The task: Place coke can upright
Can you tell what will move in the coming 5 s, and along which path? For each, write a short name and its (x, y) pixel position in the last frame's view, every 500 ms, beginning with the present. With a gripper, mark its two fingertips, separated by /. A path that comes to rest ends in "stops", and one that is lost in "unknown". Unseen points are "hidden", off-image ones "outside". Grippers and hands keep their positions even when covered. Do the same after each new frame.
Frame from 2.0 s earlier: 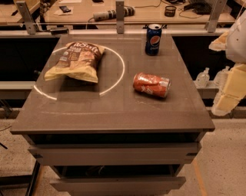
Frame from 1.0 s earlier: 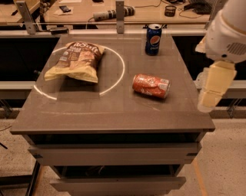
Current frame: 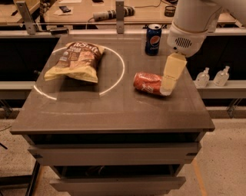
red coke can: (152, 84) (151, 85) (152, 84) (152, 84) (152, 84) (152, 84) (152, 82) (152, 82) (150, 75) (150, 66) (156, 58)
robot gripper: (165, 93)/(170, 47) (160, 94)/(166, 52) (156, 97)/(163, 56) (152, 99)/(158, 60) (146, 99)/(151, 62) (147, 100)/(152, 66) (148, 98)/(153, 68) (149, 95)/(152, 73) (148, 88)/(151, 70) (147, 80)/(150, 62) (151, 72)/(154, 54)

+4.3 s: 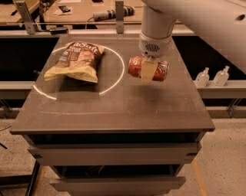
red coke can: (148, 69) (154, 61) (160, 53) (165, 51) (170, 60) (176, 69) (178, 74) (179, 77) (180, 81) (179, 83) (178, 85)
robot gripper: (146, 83)/(149, 65) (150, 75)/(153, 56) (153, 67)/(157, 48) (157, 65)/(161, 46) (162, 73)/(165, 55) (166, 80)/(169, 65) (168, 85)/(170, 70) (168, 87)/(171, 73) (168, 90)/(171, 76) (168, 92)/(169, 79) (167, 94)/(169, 80)

